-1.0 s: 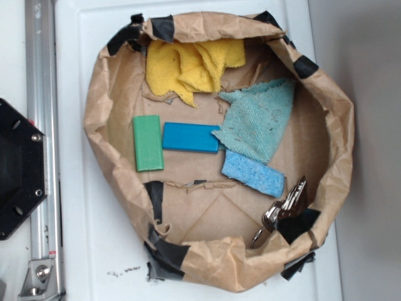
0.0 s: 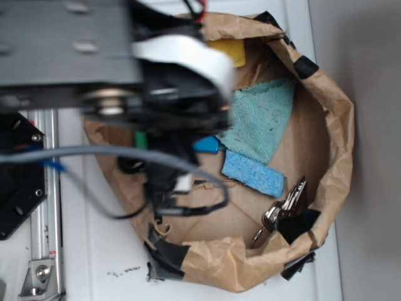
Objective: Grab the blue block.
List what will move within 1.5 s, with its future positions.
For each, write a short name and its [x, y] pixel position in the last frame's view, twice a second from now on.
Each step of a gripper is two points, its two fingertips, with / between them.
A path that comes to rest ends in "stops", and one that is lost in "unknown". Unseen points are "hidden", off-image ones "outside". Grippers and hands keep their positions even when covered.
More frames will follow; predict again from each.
black robot gripper: [190, 163]/[190, 95] [202, 160]/[198, 97] [204, 154]/[202, 113] [204, 161]/[203, 127]

